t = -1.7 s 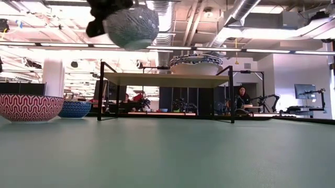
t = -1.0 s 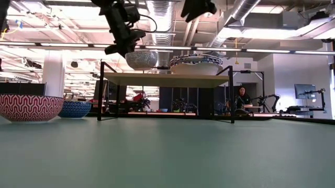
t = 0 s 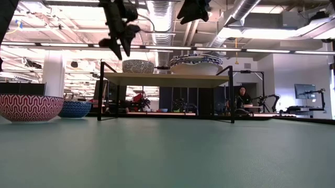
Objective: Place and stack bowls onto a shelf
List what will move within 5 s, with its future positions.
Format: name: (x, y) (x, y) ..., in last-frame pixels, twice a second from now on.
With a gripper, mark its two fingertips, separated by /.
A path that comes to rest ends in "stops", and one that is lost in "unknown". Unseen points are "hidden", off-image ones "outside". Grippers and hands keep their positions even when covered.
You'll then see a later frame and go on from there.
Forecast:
red patterned bowl: (29, 108) (29, 108) (29, 108) (29, 108) (29, 108) (30, 108) (31, 108) (39, 99) (72, 59) (98, 38) (107, 35)
robot's left gripper: (122, 60)/(129, 57) (114, 31)/(121, 28) (79, 30)/(85, 24) (57, 38)/(61, 30) (46, 52)/(43, 46) (34, 73)/(29, 66) (21, 102)/(10, 97) (23, 104)/(23, 103) (65, 38)/(65, 38) (84, 41)/(84, 41) (88, 40)/(88, 40)
robot's right gripper: (178, 19)/(181, 25) (159, 19)/(162, 26) (136, 14)/(140, 24) (93, 40)/(101, 52) (58, 79)/(67, 84) (60, 75)/(67, 74) (87, 68)/(92, 69) outside/(108, 4) (118, 6)/(124, 17) (122, 13)/(128, 23) (132, 26)/(138, 35)

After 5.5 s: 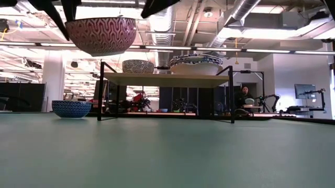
red patterned bowl: (101, 36) (100, 29) (108, 56) (113, 71) (112, 78) (97, 78) (86, 82) (80, 93) (75, 104) (79, 106) (91, 103)
robot's left gripper: (72, 39)/(72, 39) (69, 34)/(69, 34) (76, 55)/(76, 55) (94, 90)/(94, 90) (73, 87)/(72, 87) (64, 87)/(62, 87) (43, 93)/(41, 93) (33, 107)/(32, 107) (53, 88)/(22, 89) (53, 64)/(37, 57) (55, 66)/(44, 59)
robot's right gripper: (153, 16)/(146, 20) (155, 11)/(144, 11) (155, 25)/(151, 26) (172, 48)/(176, 51) (162, 55)/(160, 56) (163, 69)/(150, 67) (157, 65)/(141, 58) (147, 82)/(131, 74) (127, 71)/(132, 77) (108, 69)/(119, 78) (111, 105)/(121, 110)

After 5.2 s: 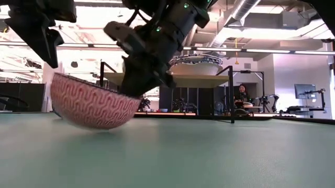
red patterned bowl: (95, 102) (119, 20) (141, 43) (145, 52) (145, 60) (144, 62) stops
robot's left gripper: (56, 66)/(48, 60) (68, 59)/(70, 53) (72, 63)/(79, 61) (72, 68)/(80, 67) (77, 74)/(85, 73) (66, 77)/(76, 76) (41, 71)/(42, 64) outside outside outside outside
robot's right gripper: (121, 100)/(122, 101) (133, 32)/(133, 33) (155, 46)/(155, 46) (154, 54)/(155, 55) (150, 50)/(154, 54) (149, 56)/(153, 60) (149, 36)/(153, 40) (139, 13)/(142, 20) (130, 2)/(135, 11) outside outside

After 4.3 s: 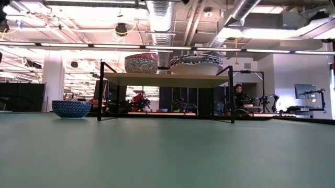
orange patterned bowl: hidden hidden hidden (94, 22) (107, 20) (120, 18) (126, 48) (129, 87) (131, 110) stops
robot's left gripper: outside outside (33, 49)/(33, 49) (104, 34)/(104, 34) (124, 24)/(124, 24) (129, 23)/(129, 23) (123, 80)/(123, 80) (121, 109)/(121, 109) (106, 97)/(107, 90) (91, 51)/(93, 43) (76, 53)/(79, 46)
robot's right gripper: outside/(142, 2) outside outside outside outside outside (195, 30)/(190, 37) (192, 64)/(196, 68) (174, 67)/(181, 71) (149, 76)/(158, 82) (148, 100)/(157, 104)

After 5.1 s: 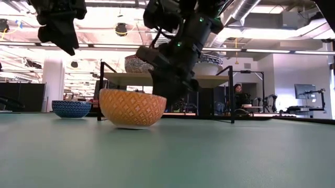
orange patterned bowl: (132, 108) (135, 95) (139, 76) (143, 57) (145, 45) (143, 53) stops
robot's left gripper: (75, 54)/(78, 48) (74, 56)/(77, 50) (76, 56)/(79, 50) (73, 58)/(79, 54) (73, 59)/(80, 57) (69, 61)/(76, 60) (59, 83)/(67, 84) (71, 96)/(74, 99) (66, 105)/(68, 107) (73, 106)/(73, 106) (78, 74)/(78, 74)
robot's right gripper: (152, 107)/(160, 110) (153, 100)/(154, 101) (128, 32)/(129, 33) (149, 34)/(150, 35) (151, 49)/(153, 50) (151, 53)/(153, 54) (149, 41)/(156, 46) (157, 15)/(163, 22) (159, 15)/(165, 21) (158, 12)/(163, 19) (159, 0)/(164, 10)

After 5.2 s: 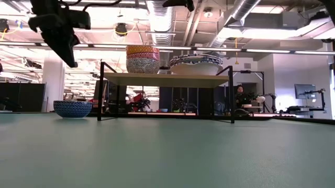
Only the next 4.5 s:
robot's left gripper: (74, 67)/(74, 67) (67, 88)/(66, 89) (65, 100)/(65, 103) (72, 100)/(74, 101) (73, 104)/(76, 106) (73, 108)/(75, 109) (73, 106)/(75, 108) (73, 110)/(73, 111) (79, 93)/(79, 93) (71, 97)/(76, 99)
robot's right gripper: outside/(163, 7) outside/(165, 4) outside/(170, 10) (172, 7)/(178, 15) (178, 17)/(184, 22) (180, 19)/(185, 24) stops

